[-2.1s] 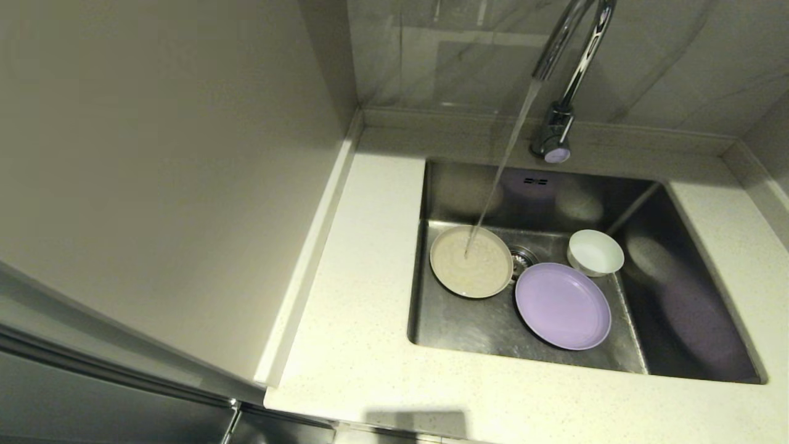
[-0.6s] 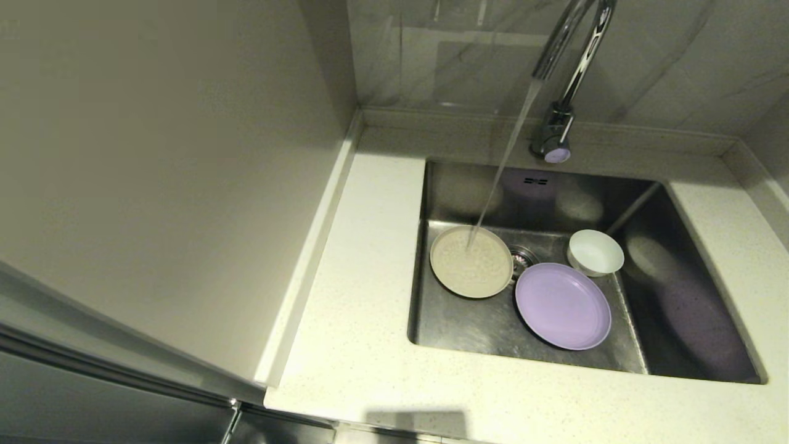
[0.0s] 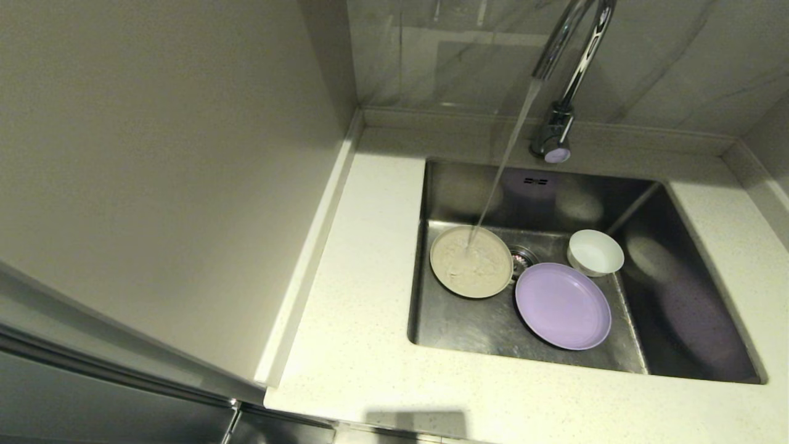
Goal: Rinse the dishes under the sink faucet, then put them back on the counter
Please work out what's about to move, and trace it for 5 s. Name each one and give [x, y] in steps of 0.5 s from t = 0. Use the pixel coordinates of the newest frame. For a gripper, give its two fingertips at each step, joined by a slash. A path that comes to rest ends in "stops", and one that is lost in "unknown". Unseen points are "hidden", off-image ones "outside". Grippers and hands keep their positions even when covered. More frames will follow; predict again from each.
robot's right gripper: outside outside outside outside outside outside outside outside outside [788, 250]/outside [687, 217]/[688, 217]

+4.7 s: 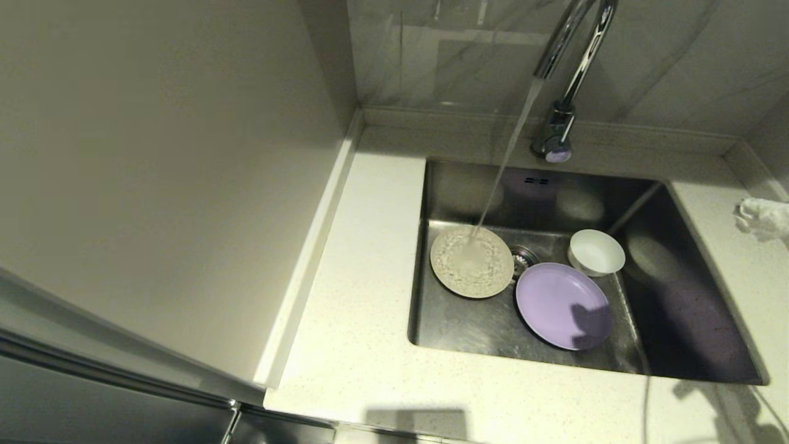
robot's right gripper: [738, 210]/[740, 210] [649, 208]/[649, 208] [600, 164]/[600, 165] [571, 151]/[571, 152] [562, 139]/[562, 140] [557, 133]/[557, 134] [557, 123]/[557, 123] [553, 124]/[553, 124] [559, 109]/[560, 109] [560, 111]/[560, 111] [568, 108]/[569, 108]

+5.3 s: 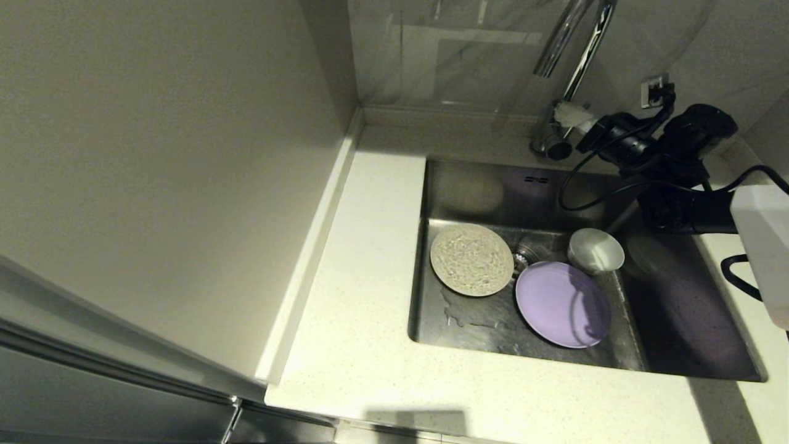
robot's right gripper: [569, 105]/[569, 105] [582, 76]/[582, 77] [611, 80]/[611, 81] [611, 259]/[612, 259] [593, 262]/[594, 262] [584, 248]/[584, 247] [582, 238]/[583, 238] [584, 239]/[584, 238] [568, 248]/[589, 244] [556, 234]/[590, 230] [556, 246]/[593, 242]

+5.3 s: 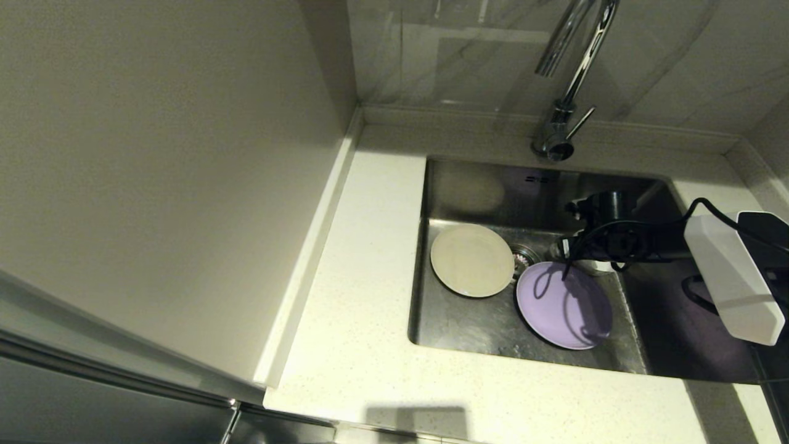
small white bowl: [595, 253] [601, 252] [608, 249] [623, 242] [666, 187] [709, 138] [719, 153] [722, 164] stops
robot's right gripper: [556, 252]/[591, 247] [581, 255]/[582, 255] [590, 251]/[591, 251] [597, 249]/[598, 249] [645, 170]/[646, 170] [681, 150]/[682, 149] [690, 172]/[691, 172] [697, 175]/[698, 174] [684, 176]/[714, 163] [664, 169]/[698, 156] [601, 228]/[637, 214]

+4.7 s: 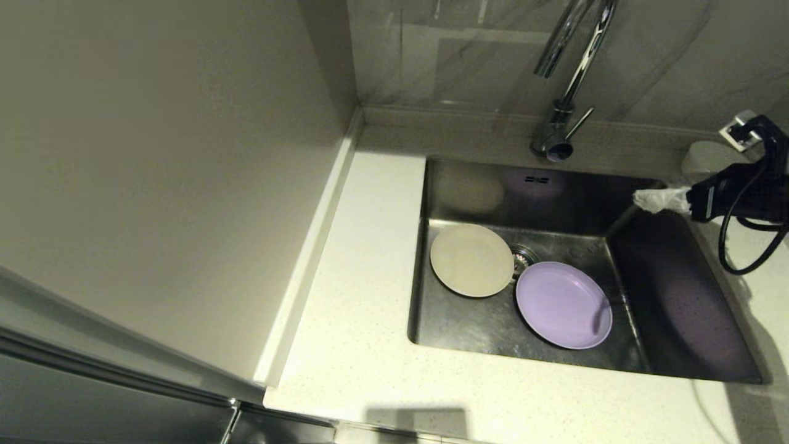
robot's right gripper: [636, 196]/[669, 183] [578, 244]/[615, 228] [536, 240]/[569, 228] [515, 245]/[549, 231] [506, 254]/[538, 239] [500, 260]/[531, 244] [498, 262]/[528, 245] [503, 261]/[521, 250] [512, 250]/[513, 250] [520, 233]/[521, 232] [533, 246]/[535, 245]

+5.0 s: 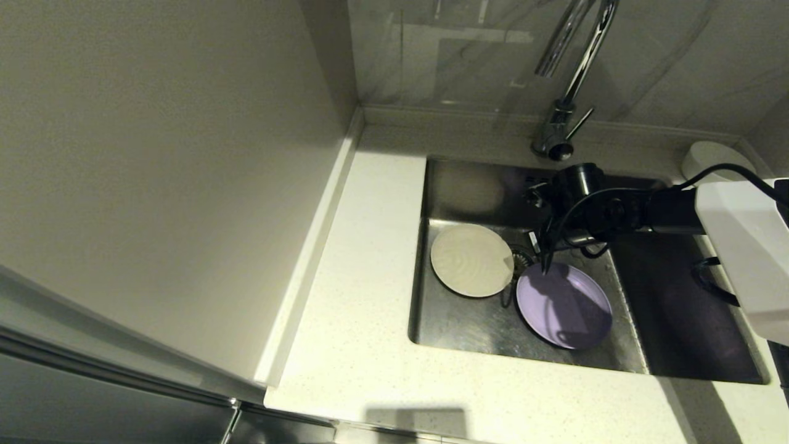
beige plate: [472, 261] [472, 261] [472, 261] [472, 261] [472, 261] [469, 261] [470, 260] [494, 251] [519, 240] [555, 226] [604, 215]
robot's right gripper: [533, 246]/[535, 245] [512, 258]/[536, 251] [500, 262]/[530, 254] [492, 265]/[524, 257] [488, 270]/[520, 261] [494, 270]/[512, 266] [506, 259]/[506, 259] [521, 237]/[522, 237] [558, 224]/[559, 224] [595, 202]/[596, 202] [649, 197]/[650, 197]

